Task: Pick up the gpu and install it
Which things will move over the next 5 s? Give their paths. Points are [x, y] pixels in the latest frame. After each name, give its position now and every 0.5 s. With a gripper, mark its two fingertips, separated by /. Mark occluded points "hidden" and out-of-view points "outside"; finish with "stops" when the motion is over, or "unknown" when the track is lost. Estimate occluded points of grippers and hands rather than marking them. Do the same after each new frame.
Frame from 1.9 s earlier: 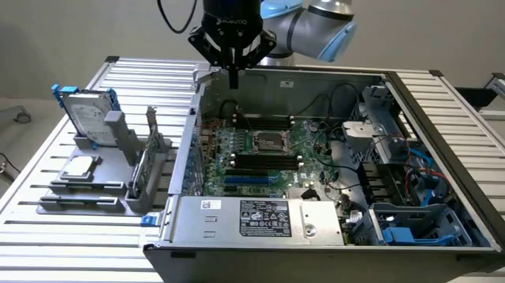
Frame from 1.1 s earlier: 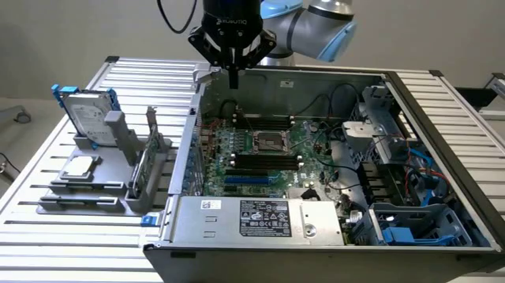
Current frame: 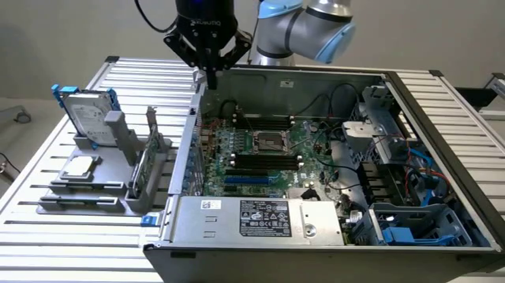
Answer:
gripper: [212, 86]/[212, 86] [199, 87]/[198, 87] [185, 89]/[185, 88] [172, 90]/[172, 90] [159, 92]/[158, 92] [146, 94]/[145, 94] [133, 96]/[133, 96] [129, 99]/[129, 99] stops

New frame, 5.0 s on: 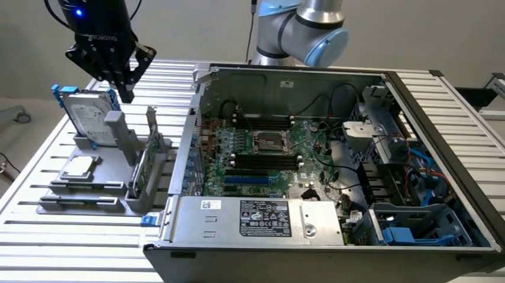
gripper: [129, 101]/[128, 101] [131, 101]/[126, 101] [136, 101]/[121, 100] [138, 106]/[120, 105] [139, 111]/[121, 110] [140, 116]/[122, 115] [141, 120]/[123, 119] [143, 124]/[125, 123] [143, 129]/[126, 128] [144, 133]/[127, 132] [145, 137]/[128, 137]

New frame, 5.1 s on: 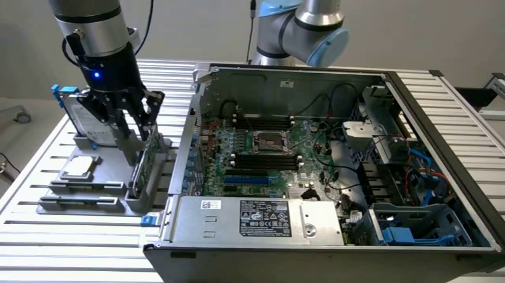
gripper: [145, 138]/[128, 138] [146, 142]/[129, 141] [148, 146]/[131, 145] [150, 149]/[133, 148] [151, 153]/[134, 153] [151, 158]/[135, 158] stops

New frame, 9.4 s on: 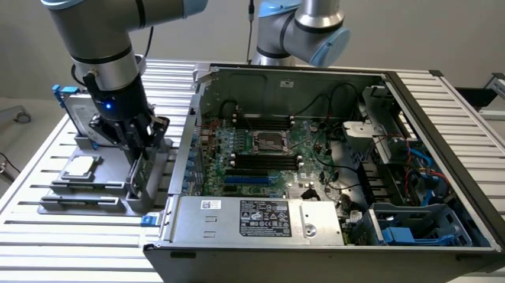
green graphics card: [144, 160] [141, 154] [138, 148] [135, 141] [132, 135] [129, 126] [130, 117] [136, 106] [147, 95] [160, 94] [172, 93]
gripper: [147, 157]/[138, 157] [145, 152]/[137, 152] [143, 145]/[134, 145] [140, 137]/[131, 136] [137, 128]/[127, 128] [133, 118]/[123, 118] [132, 108]/[121, 108] [139, 97]/[128, 97] [149, 86]/[138, 85] [161, 76]/[149, 75] [174, 72]/[163, 71]

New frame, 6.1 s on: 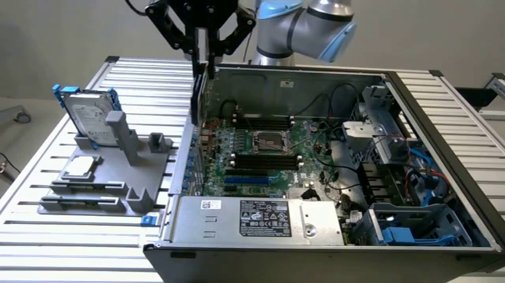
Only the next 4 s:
green graphics card: [200, 90] [217, 94] [233, 98] [249, 103] [264, 106] [277, 110] [287, 113] [291, 116] [292, 118]
gripper: [208, 75]/[197, 74] [224, 80]/[213, 79] [239, 85]/[228, 84] [253, 89]/[243, 88] [267, 93]/[257, 92] [280, 97]/[270, 96] [291, 101]/[281, 100] [295, 105]/[285, 104] [295, 106]/[285, 105]

